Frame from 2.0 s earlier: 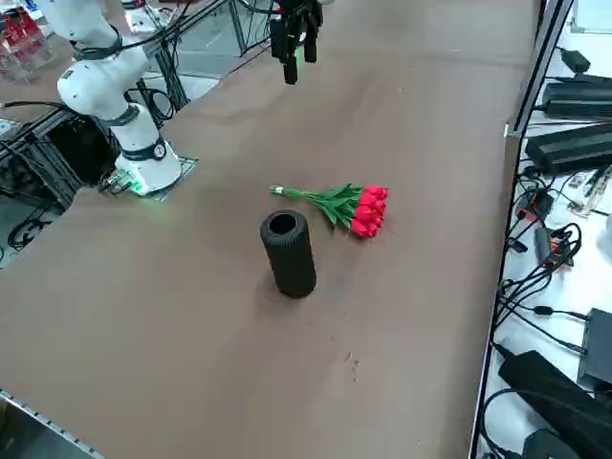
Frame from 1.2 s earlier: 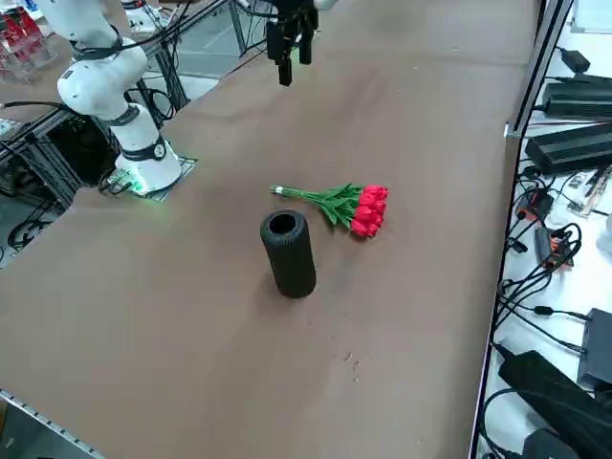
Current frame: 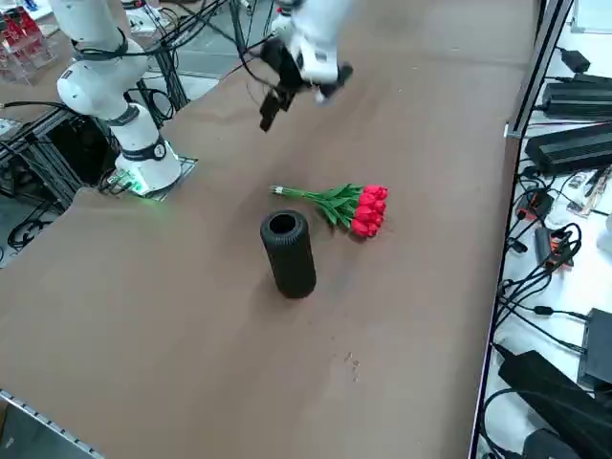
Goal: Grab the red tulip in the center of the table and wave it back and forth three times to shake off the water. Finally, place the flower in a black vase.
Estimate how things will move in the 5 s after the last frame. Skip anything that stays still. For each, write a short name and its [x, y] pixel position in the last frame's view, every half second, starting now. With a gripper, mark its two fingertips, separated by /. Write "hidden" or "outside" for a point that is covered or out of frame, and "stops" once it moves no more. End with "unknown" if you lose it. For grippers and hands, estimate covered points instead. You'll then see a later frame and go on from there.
red tulip bouquet: [344, 206] [344, 206] [344, 206] [344, 206] [344, 206] [344, 206] [344, 206] [344, 207] [347, 207] [356, 195] [379, 155]
gripper: [264, 127]/[284, 108] [278, 175]/[299, 154] [295, 198]/[314, 177] [301, 201]/[320, 180] [304, 206]/[323, 185] [308, 207]/[326, 187] [310, 205]/[320, 193] [313, 203]/[317, 197] [314, 202]/[317, 198] [323, 194]/[327, 190] [340, 169]/[343, 166]

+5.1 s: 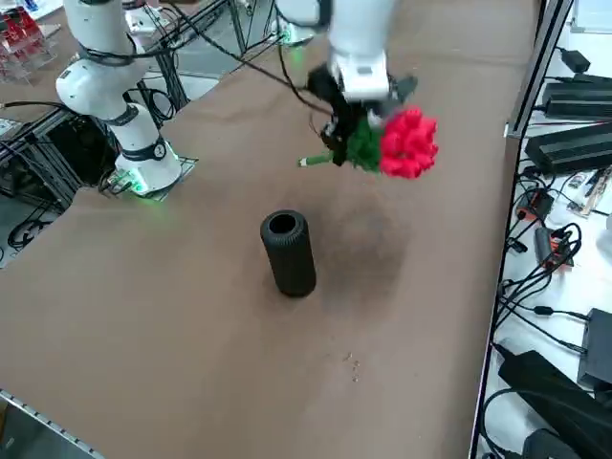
red tulip bouquet: [384, 144] [351, 100] [353, 57] [390, 13] [387, 21] [369, 47] [370, 46] [388, 18] [381, 6] [370, 22] [358, 46]
gripper: [340, 162]/[344, 158] [318, 140]/[324, 136] [299, 142]/[305, 138] [366, 60]/[371, 58] [371, 43]/[376, 41] [343, 88]/[349, 86] [303, 136]/[309, 133] [354, 65]/[358, 63] [356, 35]/[361, 33] [340, 71]/[346, 69] [285, 134]/[292, 132]

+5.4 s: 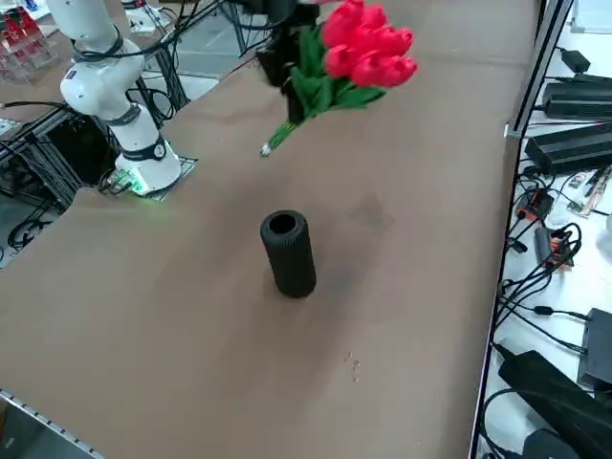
red tulip bouquet: [349, 65] [358, 38] [366, 11] [339, 35] [303, 77] [283, 112] [277, 131] [272, 150] [277, 171] [283, 191] [284, 199]
gripper: [299, 121]/[304, 119] [344, 51]/[348, 50] [344, 34]/[349, 33] [326, 76]/[332, 75] [271, 129]/[279, 127] [279, 176]/[286, 175] [269, 197]/[277, 198] [273, 199]/[280, 199] [286, 205]/[295, 206] [268, 200]/[311, 204] [256, 166]/[304, 173]

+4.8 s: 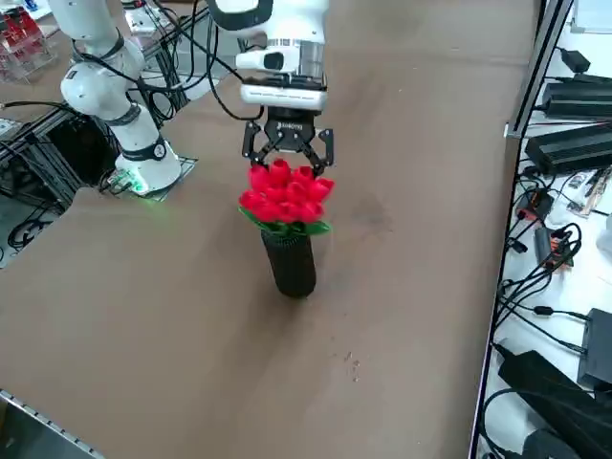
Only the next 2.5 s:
red tulip bouquet: [286, 202] [283, 197] [279, 192] stops
gripper: [261, 190]/[310, 196] [254, 135]/[302, 141] [260, 96]/[301, 87] [278, 68]/[302, 41] [304, 37]/[320, 15] [304, 59]/[318, 38]

